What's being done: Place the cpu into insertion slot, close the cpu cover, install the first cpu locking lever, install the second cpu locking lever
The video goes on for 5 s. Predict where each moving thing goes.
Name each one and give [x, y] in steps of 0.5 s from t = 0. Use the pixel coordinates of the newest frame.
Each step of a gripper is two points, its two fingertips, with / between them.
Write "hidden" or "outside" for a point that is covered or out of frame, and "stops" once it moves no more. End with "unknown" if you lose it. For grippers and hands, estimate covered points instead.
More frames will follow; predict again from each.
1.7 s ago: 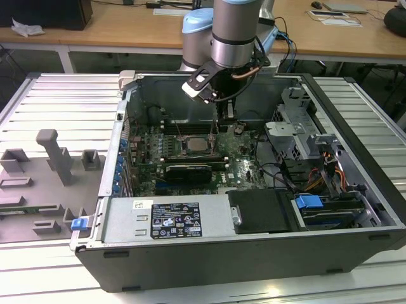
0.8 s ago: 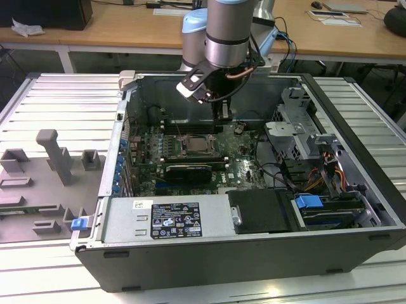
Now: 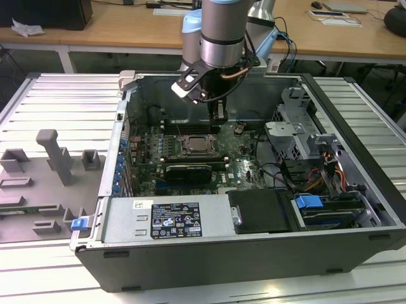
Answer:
gripper: [214, 133]/[214, 133] [208, 134]/[208, 134] [205, 134]/[205, 134] [203, 134]/[203, 134] [202, 135]/[202, 134] [201, 135]/[201, 135] [199, 135]/[199, 135] [197, 136]/[197, 135] [194, 136]/[194, 136] stops

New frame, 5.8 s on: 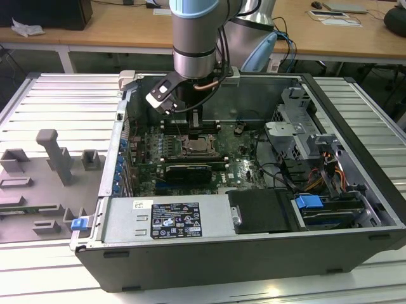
gripper: [194, 140]/[194, 140] [194, 140]/[194, 140] [194, 139]/[194, 139] [194, 133]/[194, 133] [194, 127]/[194, 127] [195, 118]/[195, 117] stops

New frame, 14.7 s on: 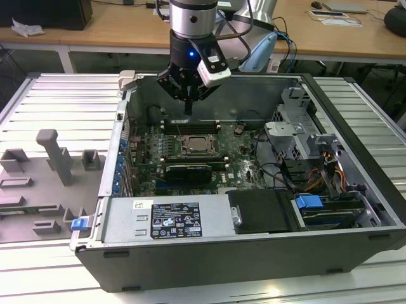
gripper: [188, 115]/[188, 115] [185, 116]/[185, 116] [180, 116]/[180, 116] [177, 116]/[177, 116] [174, 117]/[173, 117] [171, 121]/[170, 121] [170, 124]/[169, 124] stops

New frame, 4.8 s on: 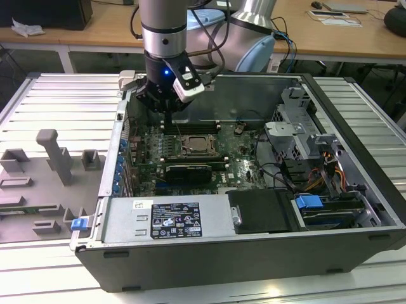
cpu locking lever: [178, 127] [178, 127] [178, 127] [183, 128] [189, 129] [192, 130] stops
gripper: [169, 125]/[168, 125] [168, 123]/[168, 123] [170, 122]/[170, 122] [176, 121]/[175, 121] [184, 122]/[183, 122] stops

